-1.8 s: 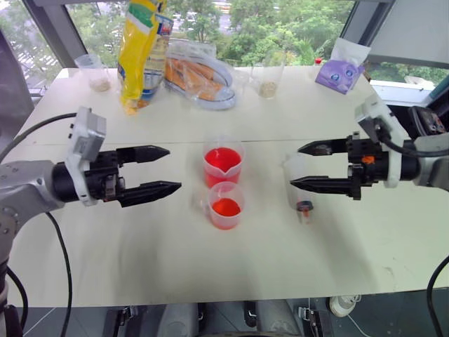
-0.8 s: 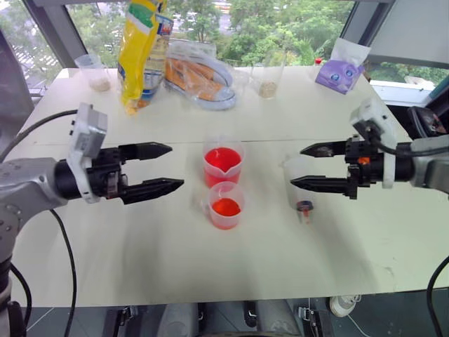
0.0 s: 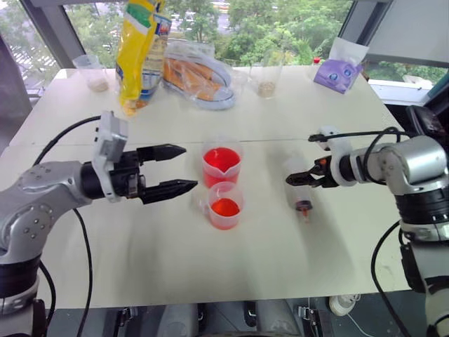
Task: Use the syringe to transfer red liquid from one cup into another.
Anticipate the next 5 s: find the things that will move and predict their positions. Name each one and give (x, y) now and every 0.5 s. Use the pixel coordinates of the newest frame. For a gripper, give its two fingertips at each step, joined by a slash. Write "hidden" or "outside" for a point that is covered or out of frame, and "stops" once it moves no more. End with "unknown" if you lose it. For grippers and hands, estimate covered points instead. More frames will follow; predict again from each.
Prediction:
large clear plastic syringe: (298, 184) (295, 183) (283, 111) (248, 78) (230, 104) (221, 127) (221, 128) (221, 127) (223, 124) (221, 122) (219, 121)
left gripper: (187, 150)/(199, 183) (186, 151)/(199, 184) (177, 136)/(191, 168) (171, 112)/(185, 146) (188, 98)/(202, 130) (204, 92)/(219, 118) (212, 93)/(222, 107) (217, 93)/(222, 97) (221, 87)/(225, 92) (219, 80)/(226, 88) (216, 72)/(226, 85)
right gripper: (300, 176)/(285, 180) (292, 179)/(281, 183) (281, 106)/(269, 114) (249, 74)/(232, 81) (233, 100)/(215, 108) (225, 122)/(208, 132) (224, 122)/(207, 134) (225, 123)/(208, 134) (228, 122)/(211, 133) (226, 122)/(209, 133) (223, 123)/(206, 134)

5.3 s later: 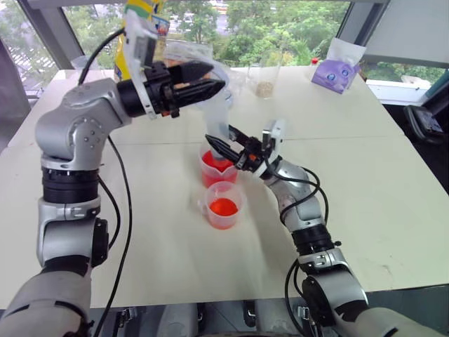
large clear plastic syringe: (217, 121) (221, 124) (227, 128) (226, 151) (225, 152) (224, 152) (222, 152) (220, 151) (229, 140) (256, 127) (283, 129)
left gripper: (214, 67)/(226, 84) (198, 68)/(214, 94) (183, 74)/(198, 101) (194, 74)/(199, 104) (212, 97)/(218, 118) (217, 106)/(223, 117) (215, 109)/(220, 115) (211, 111)/(216, 118) (216, 100)/(222, 123) (198, 116)/(206, 142) (184, 130)/(194, 159)
right gripper: (222, 123)/(205, 135) (225, 126)/(208, 140) (230, 130)/(213, 147) (229, 153)/(213, 170) (228, 153)/(213, 170) (227, 152)/(211, 169) (225, 149)/(209, 166) (223, 144)/(207, 161) (231, 133)/(215, 148) (256, 123)/(242, 130) (280, 126)/(269, 128)

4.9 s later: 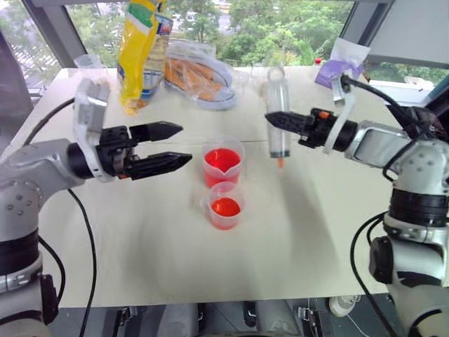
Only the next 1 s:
large clear plastic syringe: (279, 117) (300, 178) (297, 184)
left gripper: (183, 128)/(192, 157) (189, 138)/(200, 168) (189, 148)/(201, 180)
right gripper: (276, 114)/(265, 116) (296, 173)/(286, 176) (296, 173)/(283, 176)

